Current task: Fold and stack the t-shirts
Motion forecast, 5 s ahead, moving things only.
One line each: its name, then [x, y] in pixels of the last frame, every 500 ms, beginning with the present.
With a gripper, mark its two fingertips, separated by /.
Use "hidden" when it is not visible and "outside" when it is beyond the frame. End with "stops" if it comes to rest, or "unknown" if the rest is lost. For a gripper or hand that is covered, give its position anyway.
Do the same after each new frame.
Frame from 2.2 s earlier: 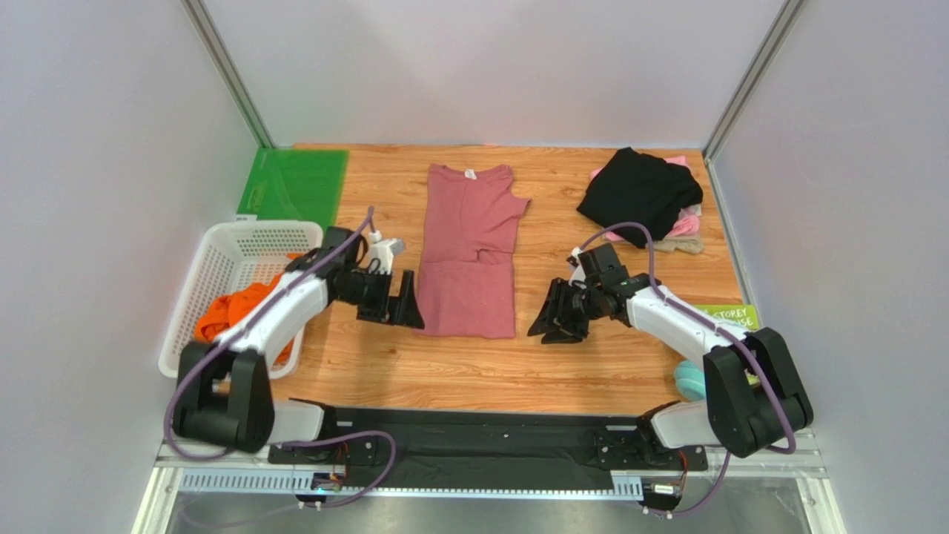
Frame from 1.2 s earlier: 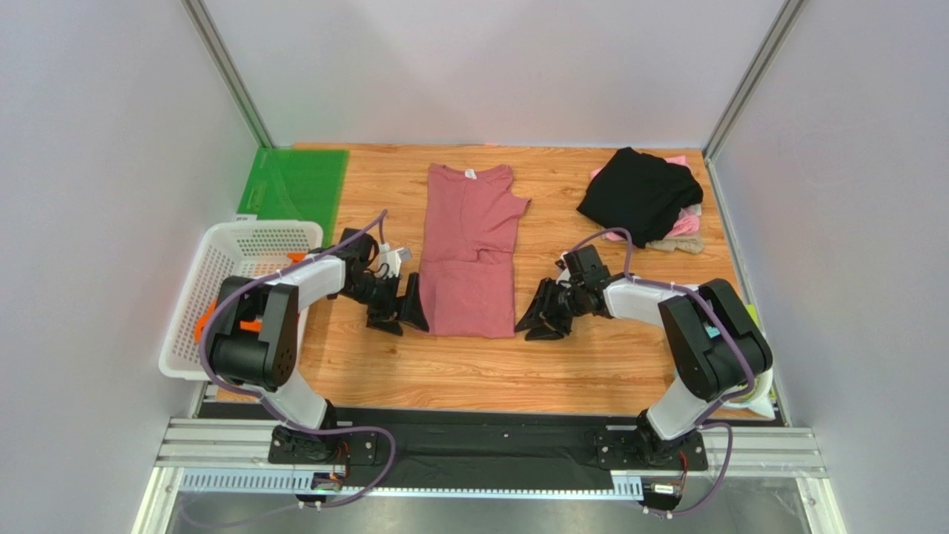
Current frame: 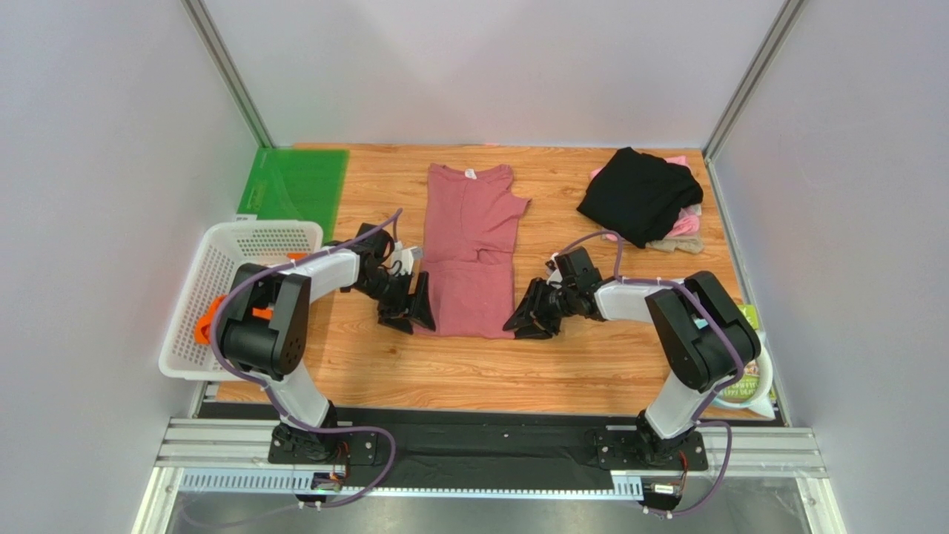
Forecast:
dusty pink t-shirt: [470, 251] [470, 251] [470, 251] [470, 251] [469, 253] [465, 271] [463, 280] [462, 279] [461, 272] [462, 256] [463, 238]
robot's left gripper: [414, 332]/[435, 329] [416, 333]/[432, 331] [420, 335]/[426, 334] [422, 336]/[422, 336] [423, 336]/[423, 336] [422, 342]/[422, 342] [417, 354]/[417, 354] [414, 318]/[414, 318] [423, 274]/[423, 274] [416, 238]/[416, 238] [420, 223]/[426, 221]
robot's right gripper: [503, 328]/[512, 335] [500, 329]/[508, 336] [499, 331]/[504, 335] [503, 334]/[503, 334] [505, 329]/[505, 329] [514, 341]/[514, 341] [521, 346]/[521, 346] [501, 300]/[501, 300] [495, 266]/[495, 266] [491, 232]/[491, 232] [490, 205]/[493, 208]

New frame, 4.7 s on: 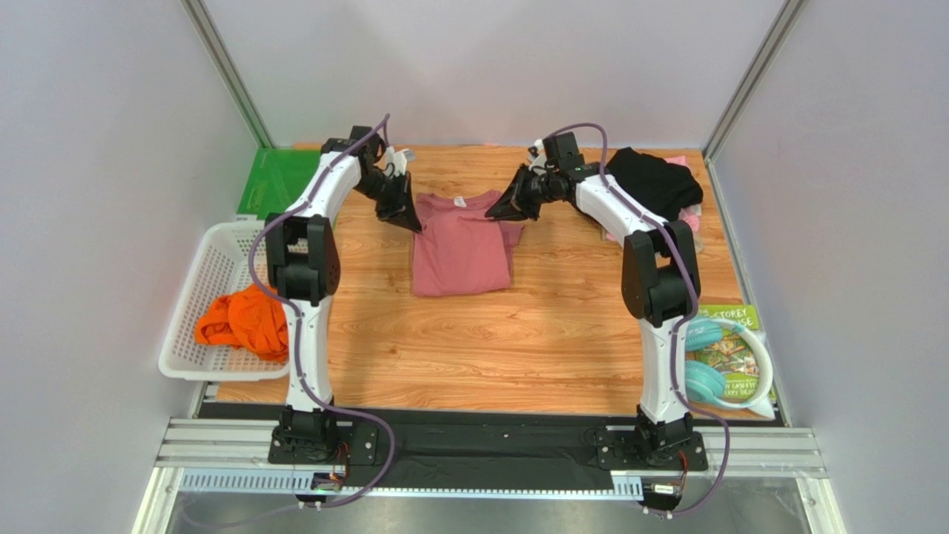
dusty pink t-shirt: [463, 245] [463, 233] [463, 233] [463, 233] [465, 239] [470, 272] [472, 302] [472, 310] stops
robot's left gripper: [421, 229]/[421, 229] [407, 226]/[430, 216] [388, 180]/[410, 172] [425, 237]/[441, 222] [438, 240]/[454, 228] [437, 280]/[455, 267] [427, 276]/[444, 266] [414, 282]/[434, 274] [412, 289]/[434, 280] [417, 293]/[439, 283] [425, 292]/[445, 283]
robot's right gripper: [491, 216]/[491, 216] [491, 209]/[504, 222] [503, 182]/[521, 195] [459, 234]/[471, 246] [462, 233]/[472, 246] [470, 272]/[481, 284] [467, 302]/[483, 312] [507, 266]/[525, 275] [513, 284]/[529, 293] [506, 279]/[519, 287] [505, 275]/[515, 282]

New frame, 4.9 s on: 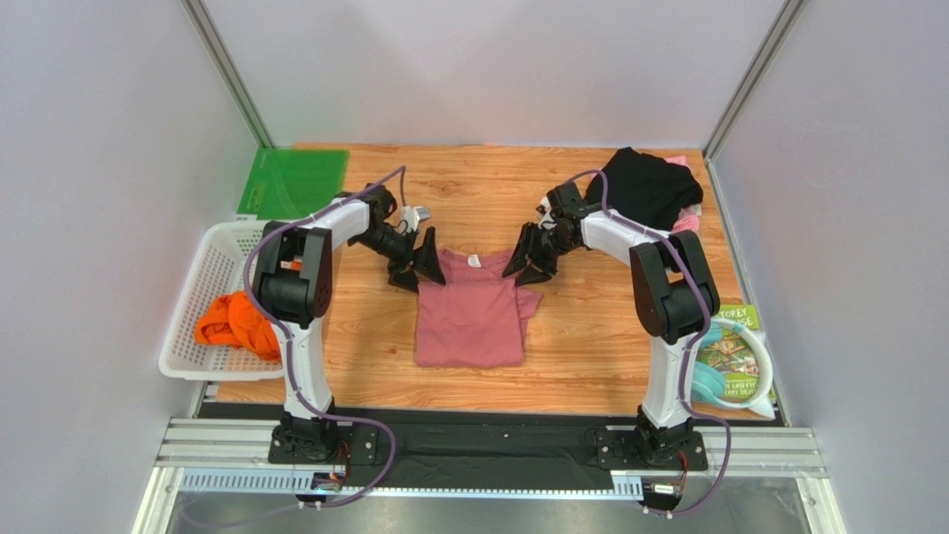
dusty pink t-shirt: [472, 310] [472, 310] [472, 310] [472, 310] [472, 310] [472, 304] [470, 289] stops
robot's left gripper: [424, 292]/[445, 283] [427, 291]/[443, 284] [428, 292]/[442, 286] [433, 292]/[438, 290] [436, 287]/[436, 287] [437, 264]/[437, 264] [442, 242]/[442, 242] [448, 232]/[448, 232] [438, 253]/[459, 242] [404, 214]/[428, 205] [368, 204]/[393, 200]
robot's right gripper: [504, 275]/[516, 283] [506, 284]/[514, 289] [505, 277]/[513, 282] [509, 278]/[510, 279] [512, 280]/[512, 280] [515, 255]/[515, 255] [513, 238]/[513, 238] [517, 236]/[517, 236] [515, 239]/[519, 242] [523, 202]/[540, 212] [422, 239]/[435, 252]

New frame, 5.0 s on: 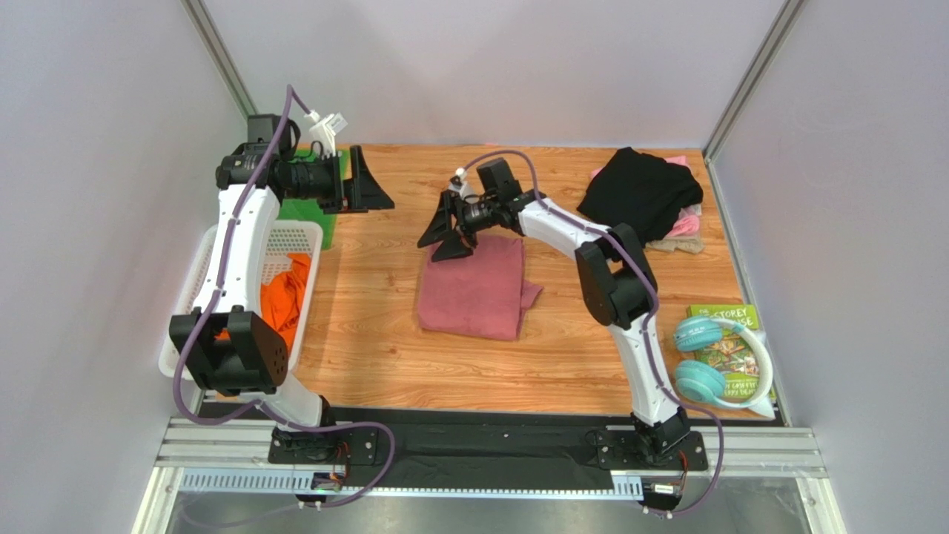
robot's left gripper: [369, 207]/[393, 203] [374, 218]/[396, 212] [414, 258]/[432, 257] [411, 259]/[430, 259] [410, 259]/[429, 258] [406, 253]/[425, 252] [406, 252]/[424, 251] [404, 250]/[422, 249] [383, 236]/[401, 232] stops
robot's right gripper: [421, 243]/[433, 256] [433, 254]/[443, 268] [435, 241]/[445, 255] [438, 243]/[446, 258] [434, 225]/[444, 238] [429, 272]/[443, 279] [438, 267]/[452, 273] [448, 308]/[460, 317] [449, 320]/[463, 328] [427, 310]/[441, 315] [432, 326]/[446, 333]

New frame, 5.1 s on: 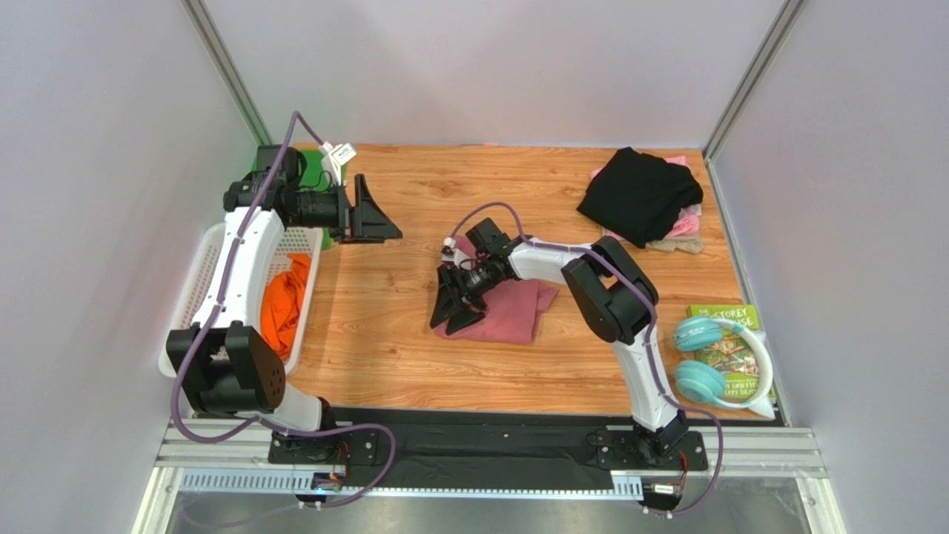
dusty pink t-shirt: [488, 289] [488, 289] [488, 289] [488, 289] [486, 293] [486, 294] [486, 294] [486, 294] [480, 297] [460, 314] [474, 297]
robot's right gripper: [431, 326]/[446, 332] [417, 325]/[431, 329] [416, 331]/[429, 337] [456, 253]/[467, 262] [475, 260]/[486, 272] [511, 223]/[522, 237] [535, 241]/[550, 261] [520, 238]/[540, 258] [507, 250]/[525, 265] [501, 283]/[501, 283] [495, 271]/[496, 271]

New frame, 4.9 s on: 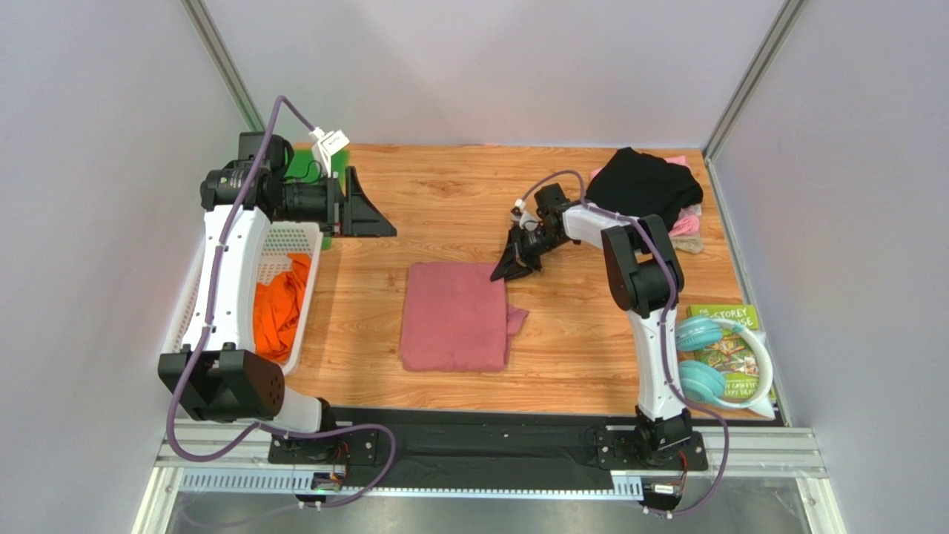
dusty pink t-shirt: [457, 317] [551, 203] [633, 177] [639, 191] [644, 194] stops
robot's right gripper: [496, 279]/[496, 279] [587, 173]/[587, 174] [666, 134]/[667, 134] [681, 156]/[681, 156] [693, 179]/[715, 203] [687, 126]/[706, 157] [630, 161]/[637, 191] [633, 161]/[637, 190] [641, 96]/[636, 124] [629, 135]/[625, 163] [664, 99]/[663, 132]

